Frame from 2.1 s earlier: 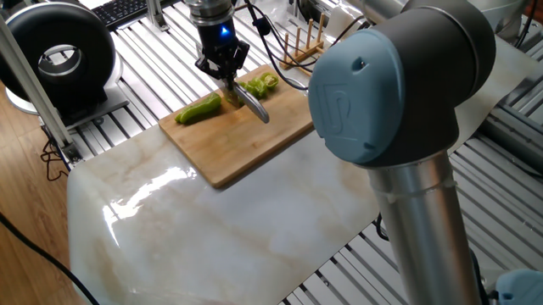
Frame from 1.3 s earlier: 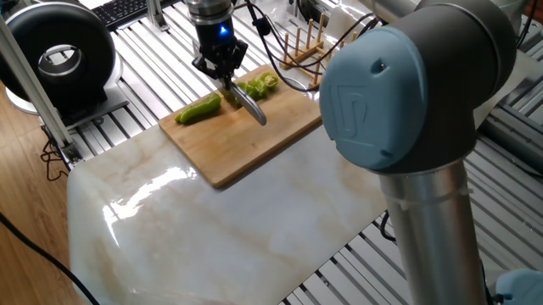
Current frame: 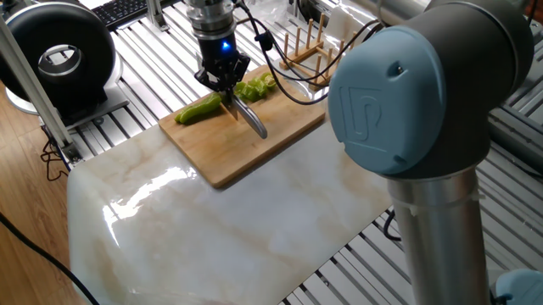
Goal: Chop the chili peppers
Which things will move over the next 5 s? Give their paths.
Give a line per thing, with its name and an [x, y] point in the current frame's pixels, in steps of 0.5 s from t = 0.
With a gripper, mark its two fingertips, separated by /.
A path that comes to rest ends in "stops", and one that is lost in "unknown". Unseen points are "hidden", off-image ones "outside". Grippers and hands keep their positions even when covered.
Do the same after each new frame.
steel kitchen knife: [233, 104] [232, 104] [232, 104] [231, 105] [230, 105] [228, 104] [227, 95] [225, 79] [219, 67] [210, 65] [207, 71]
gripper: [228, 101]/[231, 100] [225, 102]/[230, 99] [223, 100]/[229, 98] [221, 100]/[226, 98] [221, 100]/[225, 98] [223, 98]/[223, 98] [222, 91]/[223, 91] [223, 75]/[223, 75] [215, 65]/[216, 64] [206, 67]/[207, 67] [201, 72]/[201, 72]

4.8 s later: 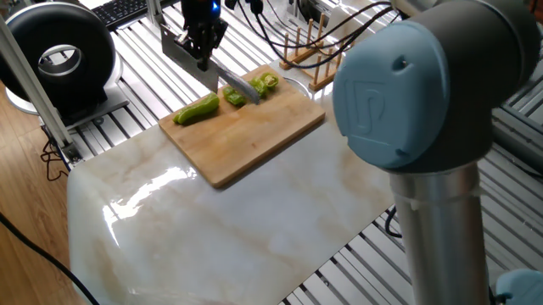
steel kitchen knife: [205, 68] [208, 76] [210, 81] [211, 86] [212, 92] [213, 98] [215, 99] [216, 101] stops
gripper: [202, 69]/[203, 69] [203, 72]/[203, 72] [205, 75]/[206, 75] [197, 83]/[198, 82] [201, 88]/[202, 88] [206, 92]/[206, 91] [208, 94]/[209, 93] [210, 95]/[210, 95] [211, 97]/[212, 96] stops

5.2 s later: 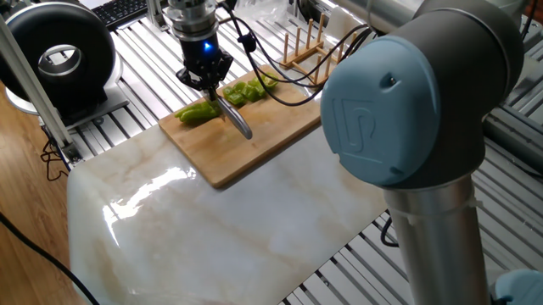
gripper: [211, 100]/[212, 100] [209, 100]/[210, 100] [210, 101]/[210, 101] [209, 100]/[210, 100] [209, 100]/[209, 100] [209, 100]/[210, 100] [211, 99]/[211, 99] [216, 98]/[217, 98] [219, 100]/[219, 100] [221, 107]/[222, 106] [221, 98]/[222, 98]

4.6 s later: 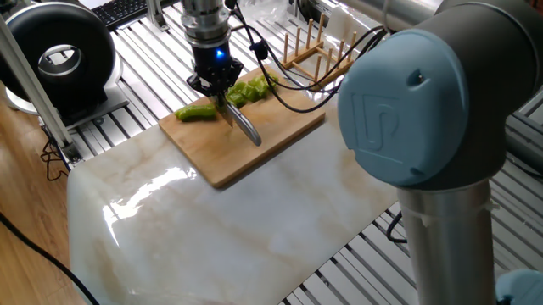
steel kitchen knife: [227, 110] [225, 102] [224, 94] [217, 89] [204, 84] [194, 80] [186, 84] [179, 87] [180, 94] [182, 100] [186, 102]
gripper: [221, 107]/[222, 106] [221, 96]/[222, 96] [219, 90]/[220, 90] [214, 83]/[214, 83] [200, 79]/[200, 79] [187, 71]/[188, 71] [178, 72]/[179, 72] [173, 77]/[174, 77] [173, 85]/[174, 85] [175, 91]/[175, 90] [178, 93]/[179, 93]

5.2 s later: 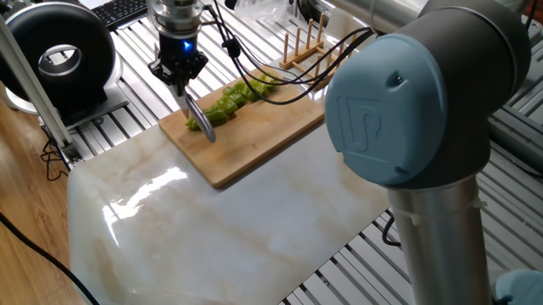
steel kitchen knife: [187, 103] [188, 99] [200, 78] [211, 68] [217, 68] [218, 70] [221, 74] [219, 71] [210, 77] [209, 89] [216, 104]
gripper: [178, 95]/[179, 95] [178, 95]/[179, 95] [185, 76]/[186, 76] [202, 64]/[202, 64] [208, 64]/[209, 63] [210, 67]/[211, 67] [213, 70]/[213, 70] [211, 67]/[212, 67] [205, 70]/[206, 70] [202, 83]/[202, 82] [208, 97]/[208, 96]

